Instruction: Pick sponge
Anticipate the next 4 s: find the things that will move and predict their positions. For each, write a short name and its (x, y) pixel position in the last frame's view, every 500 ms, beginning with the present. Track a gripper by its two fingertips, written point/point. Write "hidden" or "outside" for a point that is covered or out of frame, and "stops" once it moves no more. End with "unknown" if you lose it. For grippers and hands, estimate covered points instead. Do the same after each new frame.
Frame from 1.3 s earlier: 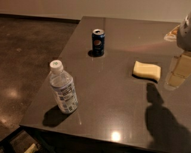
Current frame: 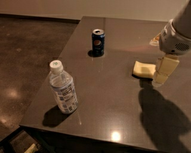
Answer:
yellow sponge: (147, 72) (147, 72) (147, 72) (147, 72) (147, 72) (147, 72) (149, 70) (150, 61) (151, 52)
robot gripper: (156, 85)/(151, 44) (155, 84)/(150, 47) (154, 83)/(149, 50) (153, 84)/(148, 52) (152, 81)/(148, 59) (151, 77)/(149, 65) (153, 74)/(150, 63) (155, 66)/(152, 55) (155, 57)/(153, 46)

